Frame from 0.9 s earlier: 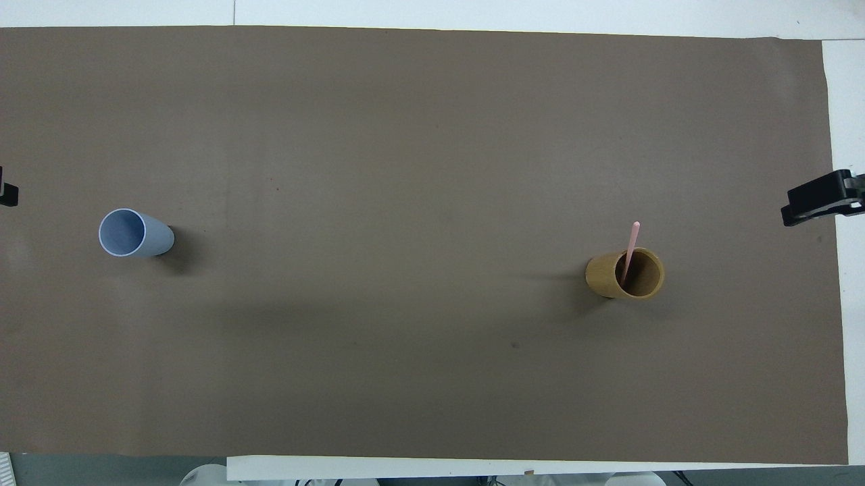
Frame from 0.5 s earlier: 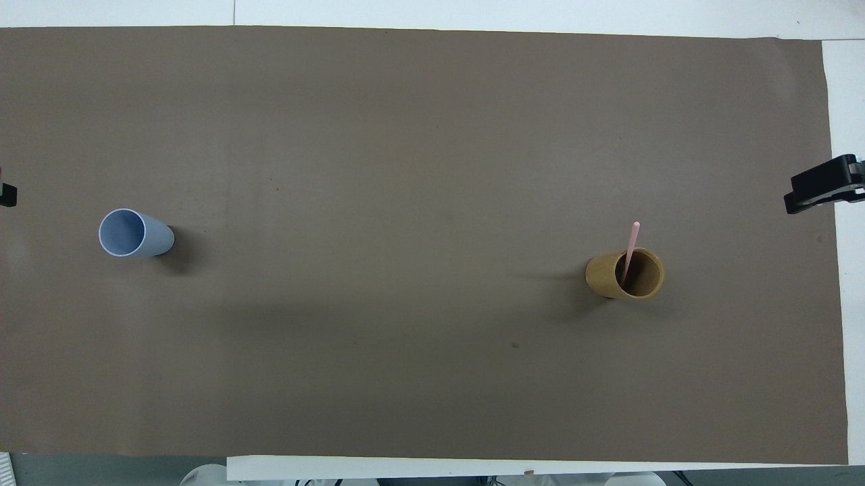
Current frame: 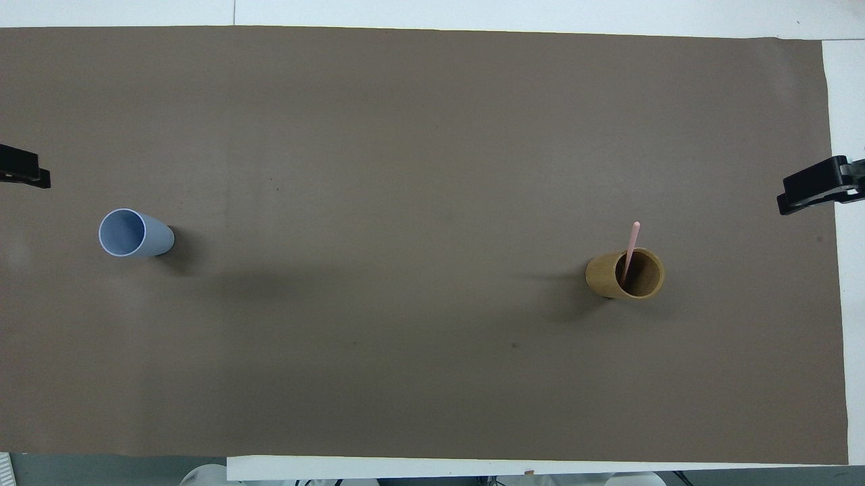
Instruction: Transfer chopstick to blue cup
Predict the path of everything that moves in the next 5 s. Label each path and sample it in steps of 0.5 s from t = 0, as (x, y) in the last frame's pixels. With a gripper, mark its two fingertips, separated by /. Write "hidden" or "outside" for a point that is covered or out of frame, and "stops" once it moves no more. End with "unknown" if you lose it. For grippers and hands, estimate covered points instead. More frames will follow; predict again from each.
blue cup: (135, 234) (135, 234) (135, 234) (204, 213) (327, 236) (350, 238) stops
robot's left gripper: (35, 179)/outside (94, 212)/(40, 225) (117, 233)/(80, 243) (171, 221)/(169, 222) (317, 246)/(315, 248) (335, 239)/(325, 245) (318, 211)/(271, 240) (125, 185)/(49, 205) (37, 186)/outside stops
robot's right gripper: outside/(787, 204) outside/(782, 204) outside/(782, 204) outside/(782, 204) outside/(782, 204) (862, 199)/(779, 205) (791, 215)/(715, 226) (682, 217)/(621, 241) (654, 222)/(608, 250) (641, 229)/(618, 243) (631, 235)/(627, 238)

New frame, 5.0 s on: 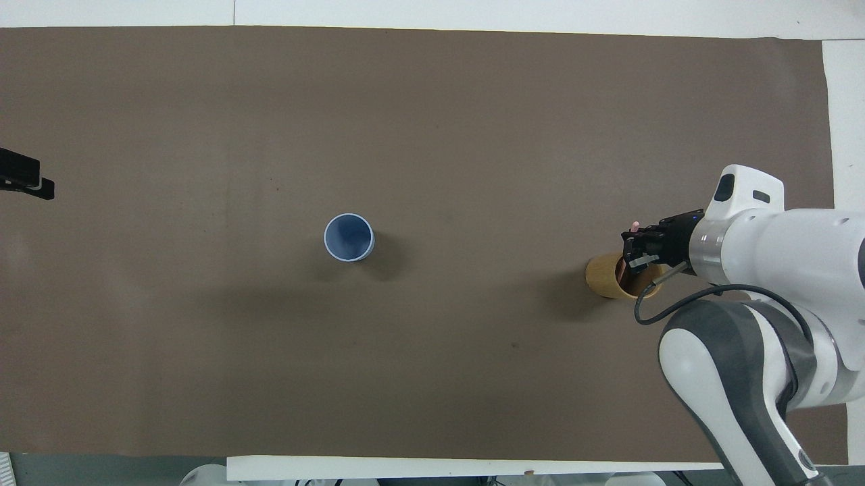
pink chopstick: (629, 258) (644, 252) (652, 237) (451, 263) (373, 238) hidden hidden hidden hidden (357, 215) (357, 215)
robot's right gripper: (631, 235)/(627, 238) (654, 223)/(650, 226) (661, 190)/(655, 193) (438, 230)/(430, 231) (377, 204)/(370, 204) (335, 172)/(329, 172) (342, 171)/(335, 172) (355, 180)/(342, 181) (397, 161)/(330, 167) (601, 125)/(519, 124) outside/(787, 219)

